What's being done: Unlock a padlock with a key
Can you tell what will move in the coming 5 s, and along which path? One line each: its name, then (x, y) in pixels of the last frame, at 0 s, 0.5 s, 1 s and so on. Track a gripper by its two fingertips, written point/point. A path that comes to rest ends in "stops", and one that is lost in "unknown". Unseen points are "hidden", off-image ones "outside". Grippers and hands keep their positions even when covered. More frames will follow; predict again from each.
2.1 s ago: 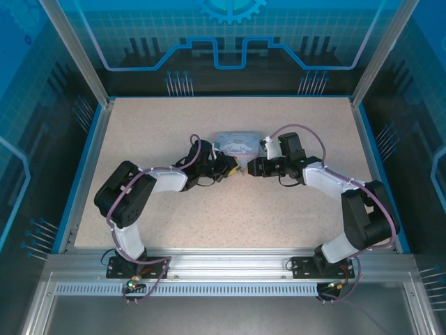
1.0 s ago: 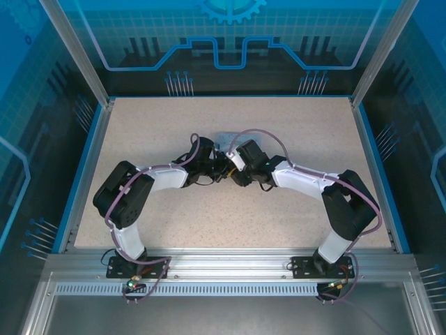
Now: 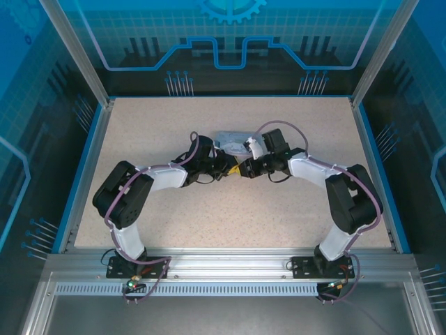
small silver keys: hidden hidden (238, 182) (237, 184) (232, 179) (228, 176) stops
robot's left gripper: (238, 163)/(239, 162) (238, 163)/(239, 161) (229, 173)/(241, 162) (221, 169)/(238, 160) (205, 162)/(224, 155) (203, 161)/(222, 154) stops
robot's right gripper: (239, 169)/(241, 169) (238, 166)/(245, 167) (243, 161)/(251, 162) (242, 163)/(250, 165) (240, 161)/(249, 162) (245, 156)/(254, 159) (242, 171)/(250, 173) (237, 171)/(245, 174) (233, 167)/(240, 169) stops

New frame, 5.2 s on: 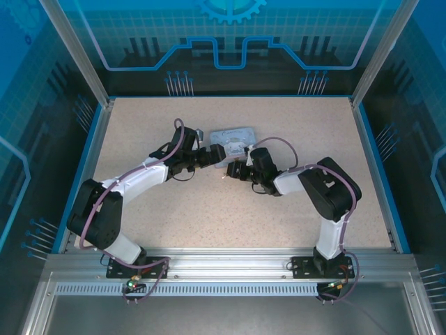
small blue padlock: (231, 170) (230, 170) (229, 169) (229, 169) (228, 168) (231, 167) (238, 171) (242, 168) (259, 177) (276, 185) (278, 186)
small silver keys: (224, 176) (223, 173) (221, 172) (221, 172) (220, 172) (225, 170) (231, 172) (236, 171) (253, 178) (269, 186) (270, 186)
robot's left gripper: (202, 158)/(222, 152) (201, 158)/(221, 152) (201, 158)/(221, 151) (198, 153)/(219, 148) (193, 154)/(215, 150) (193, 154)/(215, 150) (193, 153)/(215, 150) (193, 153)/(215, 150) (188, 144)/(210, 140) (178, 153)/(201, 147) (174, 155)/(197, 148)
robot's right gripper: (230, 165)/(239, 167) (228, 165)/(235, 167) (230, 167)/(233, 167) (231, 167)/(232, 167) (231, 167)/(231, 167) (235, 165)/(235, 165) (243, 169)/(243, 169) (247, 166)/(247, 166) (268, 171)/(268, 171) (280, 184)/(281, 184) (281, 180)/(298, 193)

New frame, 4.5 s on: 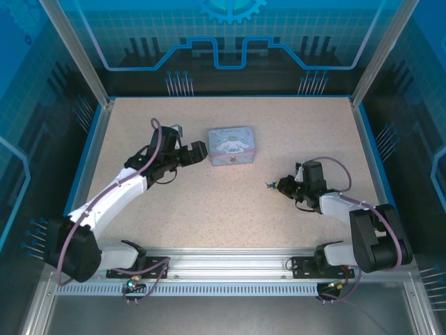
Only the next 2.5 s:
robot's left gripper: (178, 153)/(201, 147) (174, 154)/(197, 148) (156, 158)/(181, 153) (141, 160)/(168, 159) (139, 159)/(164, 157) (144, 157)/(168, 157)
robot's right gripper: (280, 183)/(281, 184) (281, 180)/(298, 193) (302, 162)/(324, 175) (311, 160)/(335, 169) (304, 158)/(329, 162) (295, 157)/(319, 157)

